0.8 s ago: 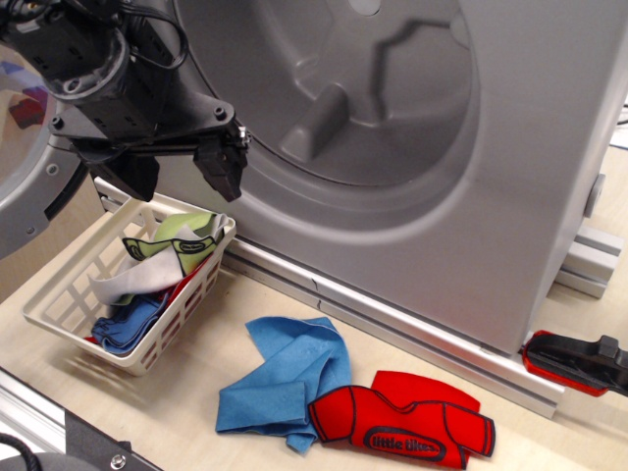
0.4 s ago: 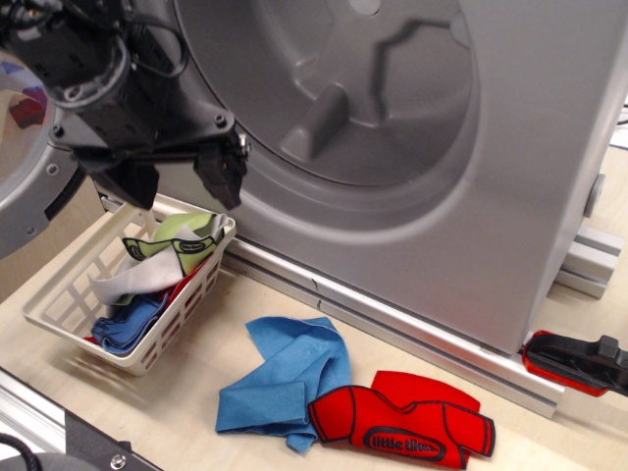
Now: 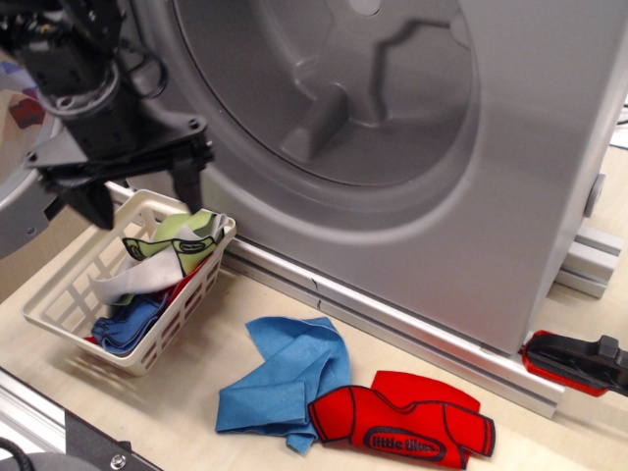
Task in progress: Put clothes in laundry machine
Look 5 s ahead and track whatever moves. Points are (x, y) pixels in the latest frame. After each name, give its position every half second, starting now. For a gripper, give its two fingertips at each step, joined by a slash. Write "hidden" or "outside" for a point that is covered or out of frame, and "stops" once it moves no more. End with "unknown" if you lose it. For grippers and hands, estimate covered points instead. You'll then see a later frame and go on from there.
white cloth: (152, 267) (152, 267) (152, 270) (152, 275) (152, 276) (152, 268) (147, 237) (160, 208) (205, 173) (262, 138) (324, 103)
green toy shirt with black trim: (175, 252) (175, 252) (176, 255) (178, 260) (178, 262) (177, 261) (186, 242) (204, 219) (243, 190) (302, 148) (371, 98)
plain light green cloth: (180, 238) (180, 238) (180, 238) (182, 242) (182, 244) (183, 245) (194, 240) (201, 233) (204, 228) (209, 245) (216, 277)
black robot gripper: (106, 229)/(194, 213) (86, 279)/(168, 255) (93, 318)/(168, 286) (110, 342)/(175, 300) (124, 333)/(164, 306) (133, 309)/(151, 301) (140, 253)/(157, 247) (167, 217)/(184, 213) (240, 168)/(255, 164) (305, 118)/(320, 115) (356, 71)/(373, 67)

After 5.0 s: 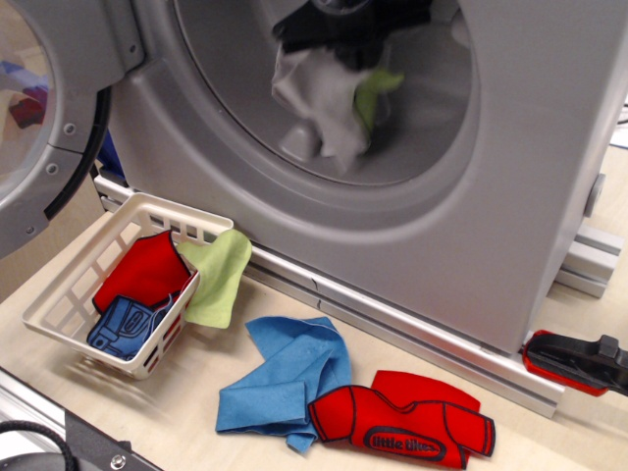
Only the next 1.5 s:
white cloth: (324, 103) (317, 122) (310, 141) (304, 160)
green toy shirt with black trim: (371, 98) (358, 112) (345, 126) (332, 140)
black robot gripper: (356, 71)/(373, 67) (293, 107)/(331, 102) (230, 144)/(288, 137) (168, 180)/(246, 172)

